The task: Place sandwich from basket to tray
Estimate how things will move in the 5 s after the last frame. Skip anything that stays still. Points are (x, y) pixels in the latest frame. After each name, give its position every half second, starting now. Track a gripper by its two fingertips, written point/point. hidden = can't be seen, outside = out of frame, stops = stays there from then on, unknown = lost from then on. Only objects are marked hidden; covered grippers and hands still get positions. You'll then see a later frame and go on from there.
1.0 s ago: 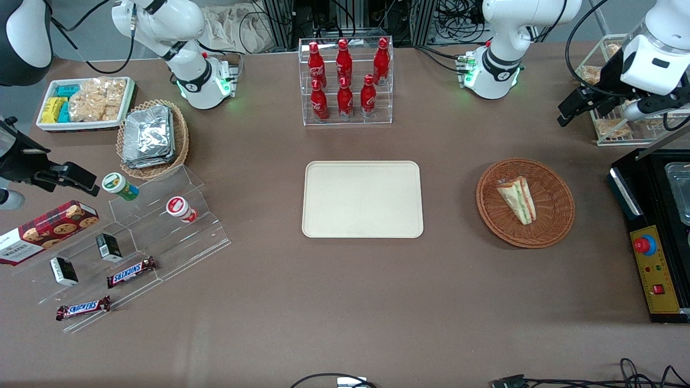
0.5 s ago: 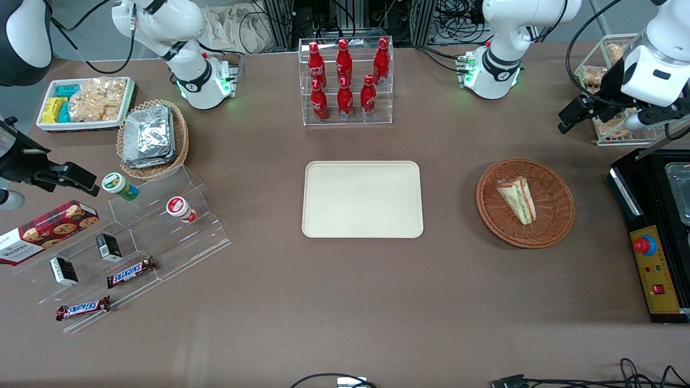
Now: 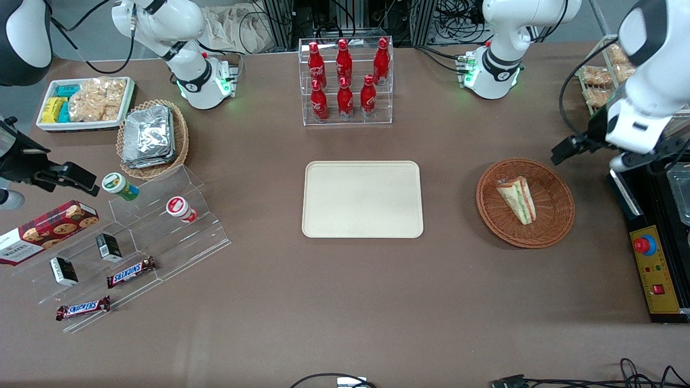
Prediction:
wrapped triangular sandwich: (517, 199) (517, 199) (517, 199) (517, 199) (517, 200) (526, 189) (560, 156) (548, 139) (466, 140) (412, 158) (398, 182)
gripper: (555, 162)/(588, 150) (529, 198)/(558, 187) (514, 205)/(540, 195) (508, 205)/(533, 195) (514, 204)/(524, 200) (524, 197)/(528, 195) (563, 155)/(568, 153) (564, 139)/(571, 137) (446, 134)/(452, 133) (406, 149)/(411, 149) (394, 180)/(399, 180)

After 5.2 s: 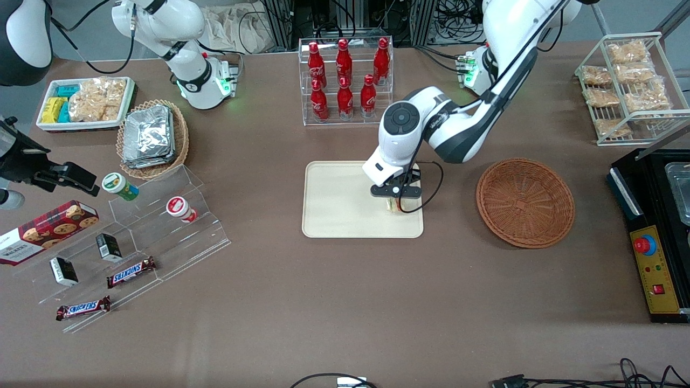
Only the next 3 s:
gripper: (393, 186)/(397, 186) (390, 193)/(394, 194) (390, 195)/(395, 195) (381, 194)/(405, 194) (379, 194)/(407, 194) (394, 194)/(425, 192) (468, 171)/(507, 168)

